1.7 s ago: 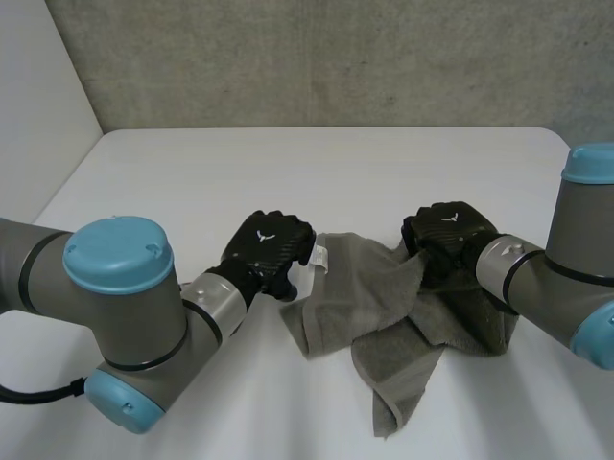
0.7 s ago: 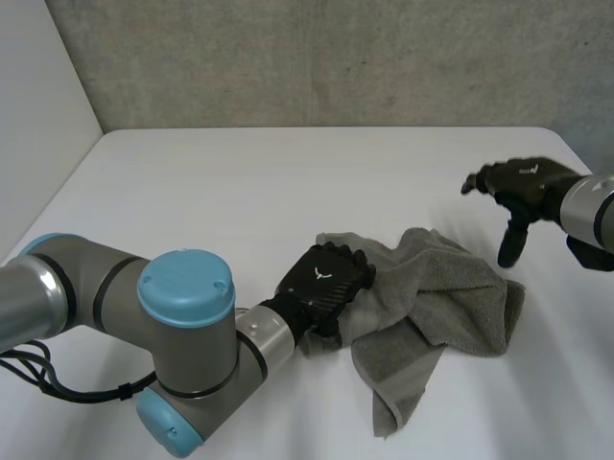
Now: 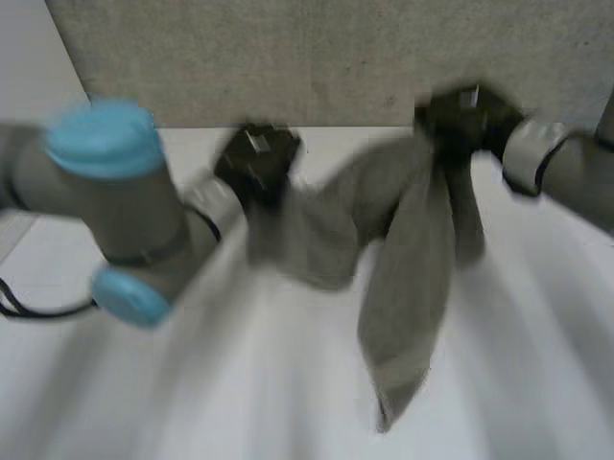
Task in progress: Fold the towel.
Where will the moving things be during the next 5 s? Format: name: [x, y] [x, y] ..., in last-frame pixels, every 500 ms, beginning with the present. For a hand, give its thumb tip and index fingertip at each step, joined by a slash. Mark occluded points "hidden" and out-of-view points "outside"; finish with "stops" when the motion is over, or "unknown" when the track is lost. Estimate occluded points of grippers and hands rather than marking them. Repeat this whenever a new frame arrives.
grey towel: [379, 244] [350, 304] [321, 364] [315, 364] [318, 359] [324, 340] [327, 257] [329, 174] [317, 171] [296, 239] [296, 233]
left hand: [275, 203]/[292, 177] [236, 241]/[260, 184] [197, 280]/[227, 192] [255, 333]/[286, 268] [273, 366]/[307, 303] [284, 361]/[322, 303] [243, 273]/[270, 229] [201, 185]/[219, 155] [187, 202]/[200, 178] [201, 307]/[214, 281] [194, 307]/[207, 282]
right hand: [445, 163]/[423, 142] [434, 209]/[390, 160] [422, 255]/[358, 177] [413, 302]/[352, 253] [406, 281]/[380, 262] [428, 264]/[404, 246] [435, 193]/[412, 173] [442, 122]/[419, 100] [436, 171]/[413, 151] [430, 297]/[408, 284] [453, 271]/[436, 256]

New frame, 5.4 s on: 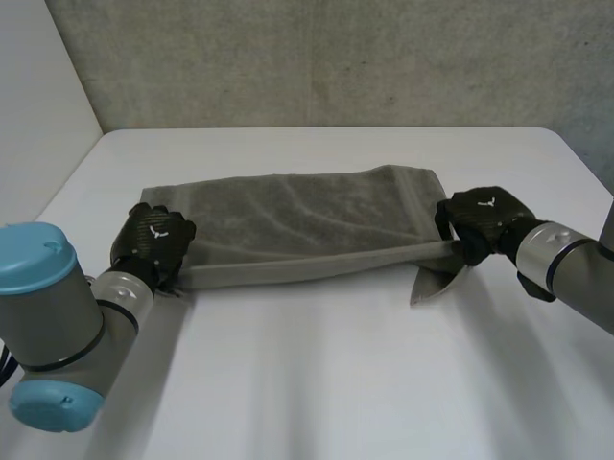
grey towel: [297, 228] [301, 238] [303, 238] [305, 237] [305, 235] [306, 237] [306, 235] [305, 236] [293, 223] [293, 228] [305, 257]
left hand: [175, 287]/[184, 261] [155, 287]/[166, 262] [145, 276]/[154, 250] [137, 263]/[145, 235] [132, 248]/[139, 221] [129, 245]/[135, 218] [126, 243]/[130, 217] [129, 244]/[134, 218] [120, 226]/[123, 202] [90, 220]/[97, 195] [119, 236]/[129, 210]
right hand: [461, 255]/[446, 240] [455, 295]/[436, 246] [451, 308]/[436, 252] [448, 313]/[439, 257] [447, 305]/[440, 266] [447, 299]/[428, 271] [449, 319]/[425, 275] [442, 303]/[437, 264] [438, 268]/[450, 241] [513, 240]/[487, 218] [495, 254]/[459, 233]

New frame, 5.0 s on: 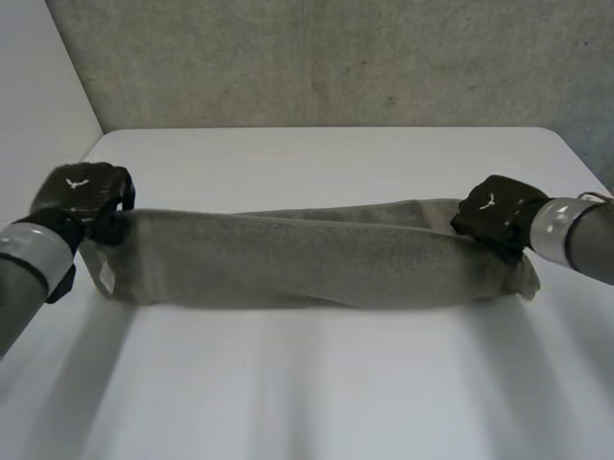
grey towel: [305, 257] [302, 241] [303, 245] [303, 248] [339, 249] [347, 253] [326, 258] [320, 259] [294, 262] [292, 265] [290, 267]
left hand: [119, 236]/[129, 210] [147, 213]/[153, 189] [147, 242]/[156, 204] [148, 271]/[158, 218] [147, 276]/[158, 216] [158, 263]/[168, 200] [182, 254]/[192, 188] [212, 252]/[225, 184] [203, 199]/[215, 123] [226, 242]/[238, 171] [244, 276]/[257, 210]
right hand: [495, 254]/[459, 233] [443, 212]/[417, 193] [462, 240]/[435, 210] [481, 268]/[452, 227] [529, 250]/[512, 220] [443, 246]/[426, 222] [317, 272]/[291, 241] [385, 281]/[364, 257] [270, 260]/[240, 228] [313, 257]/[281, 204] [348, 254]/[313, 184]

